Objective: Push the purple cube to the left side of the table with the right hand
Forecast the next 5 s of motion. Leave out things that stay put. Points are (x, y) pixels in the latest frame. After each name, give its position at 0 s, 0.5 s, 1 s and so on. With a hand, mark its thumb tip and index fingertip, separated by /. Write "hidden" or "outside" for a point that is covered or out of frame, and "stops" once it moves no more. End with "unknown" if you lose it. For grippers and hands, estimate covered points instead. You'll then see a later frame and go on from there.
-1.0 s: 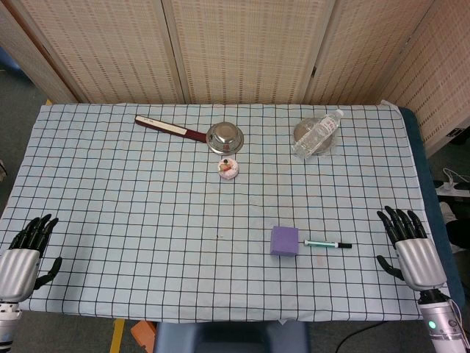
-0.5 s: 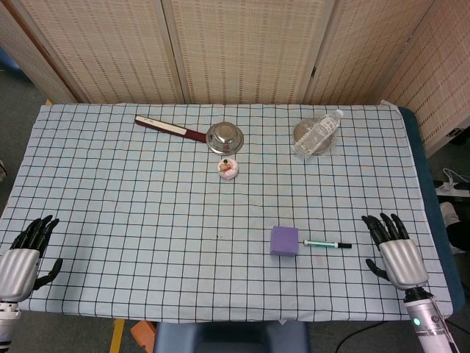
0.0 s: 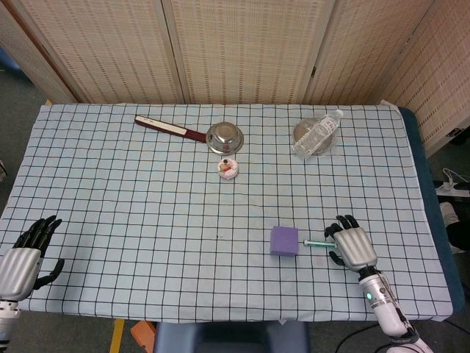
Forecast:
purple cube: (284, 241) (284, 241) (284, 241) (284, 241) (284, 241) (284, 241) (278, 243) (262, 246) (237, 249) (218, 252) (212, 253)
green marker with black cap: (328, 244) (328, 244) (328, 247) (330, 250) (332, 251) (335, 243) (320, 240) (300, 241) (274, 241) (253, 241) (249, 245)
right robot hand: (330, 252)/(326, 235) (324, 251)/(320, 237) (321, 253)/(317, 242) (322, 255)/(318, 245) (322, 256)/(320, 247) (326, 247)/(324, 238) (312, 245)/(309, 236) (292, 247)/(287, 237) (267, 248)/(261, 237) (245, 249)/(239, 238) (240, 253)/(234, 243)

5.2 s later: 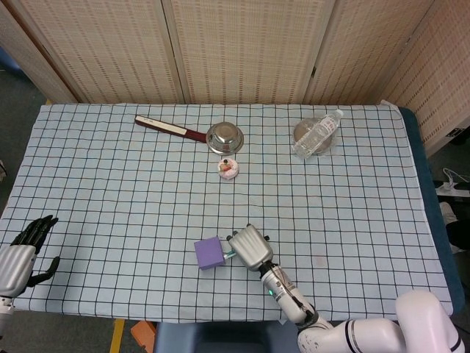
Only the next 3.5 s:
purple cube: (210, 253) (186, 252) (160, 247) (142, 246) stops
green marker with black cap: (247, 247) (222, 247) (196, 242) (182, 240) (223, 233) (288, 237) (300, 243) (300, 243)
right robot hand: (238, 254)/(232, 245) (213, 255)/(207, 245) (187, 250)/(181, 239) (171, 248)/(166, 238) (212, 240)/(207, 230) (281, 244)/(272, 224) (319, 252)/(310, 216) (352, 254)/(351, 212)

